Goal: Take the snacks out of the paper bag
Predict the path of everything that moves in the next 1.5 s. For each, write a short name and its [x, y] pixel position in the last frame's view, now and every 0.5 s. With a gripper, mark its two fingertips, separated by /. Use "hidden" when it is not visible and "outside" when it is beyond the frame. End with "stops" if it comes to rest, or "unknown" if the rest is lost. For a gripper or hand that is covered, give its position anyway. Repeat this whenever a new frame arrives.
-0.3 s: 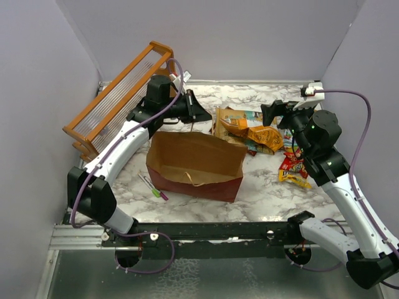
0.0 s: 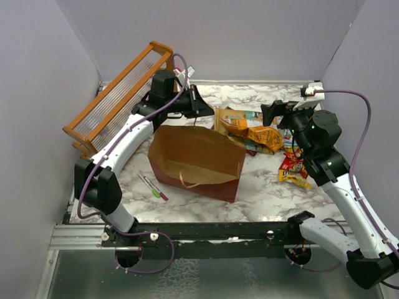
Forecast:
robot's left gripper: [215, 112]/[215, 112] [200, 113]/[211, 110] [170, 78]/[191, 79] [80, 69]/[115, 72]
robot's right gripper: [263, 104]/[289, 101] [263, 98]/[289, 96] [279, 83]/[306, 85] [336, 78]/[370, 72]

